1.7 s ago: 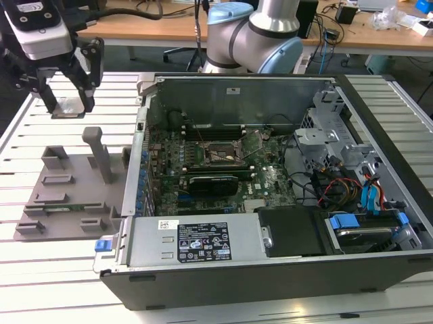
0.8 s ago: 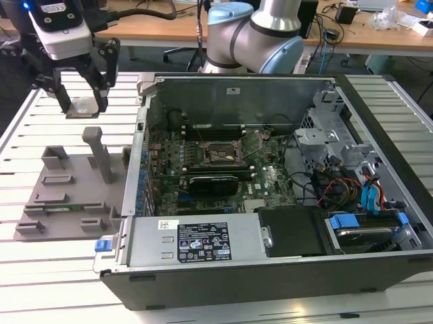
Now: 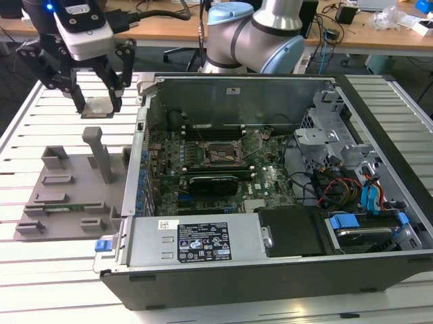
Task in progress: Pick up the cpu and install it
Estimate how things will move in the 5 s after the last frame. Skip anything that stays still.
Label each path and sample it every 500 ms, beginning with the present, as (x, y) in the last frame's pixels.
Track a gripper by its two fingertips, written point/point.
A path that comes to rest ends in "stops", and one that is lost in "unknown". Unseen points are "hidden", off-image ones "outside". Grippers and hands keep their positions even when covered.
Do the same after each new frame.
square silver CPU: (98, 107) (105, 107) (111, 107) (118, 107) (125, 107) (134, 106) (141, 106) (148, 105) (156, 105) (163, 105) (169, 104)
gripper: (120, 113)/(90, 114) (127, 113)/(98, 114) (134, 113)/(104, 114) (139, 113)/(110, 113) (145, 112)/(116, 113) (155, 112)/(126, 113) (160, 112)/(132, 112) (166, 111)/(138, 112) (174, 111)/(146, 112) (180, 111)/(153, 111) (186, 109)/(159, 110)

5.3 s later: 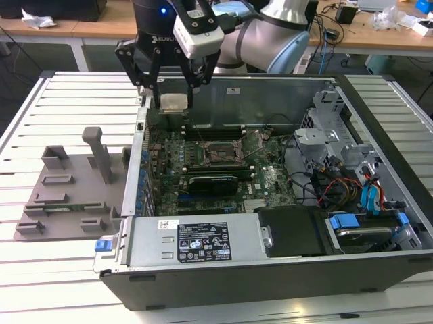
square silver CPU: (174, 103) (179, 103) (185, 103) (191, 103) (201, 103) (211, 104) (222, 104) (228, 105) (231, 105) (234, 106) (237, 106)
gripper: (189, 109)/(162, 110) (195, 108)/(168, 109) (201, 108)/(175, 109) (206, 107)/(181, 108) (212, 106)/(187, 107) (216, 106)/(192, 107) (223, 107)/(198, 108) (239, 109)/(215, 109) (242, 109)/(219, 110) (245, 109)/(222, 110) (249, 110)/(225, 110)

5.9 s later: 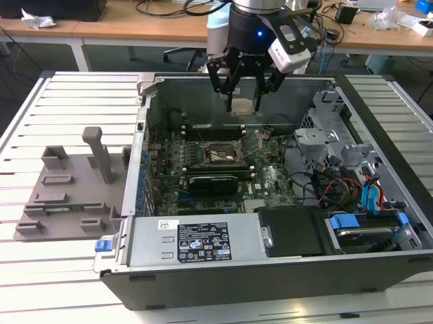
square silver CPU: (243, 107) (242, 108) (242, 109) (241, 110) (240, 111) (239, 113) (238, 114) (237, 115) (236, 116) stops
gripper: (253, 111)/(230, 111) (253, 111)/(231, 111) (252, 112)/(229, 112) (250, 113)/(228, 114) (249, 115)/(227, 115) (248, 116)/(226, 117) (247, 117)/(226, 118) (246, 118)/(224, 119) (245, 119)/(224, 120) stops

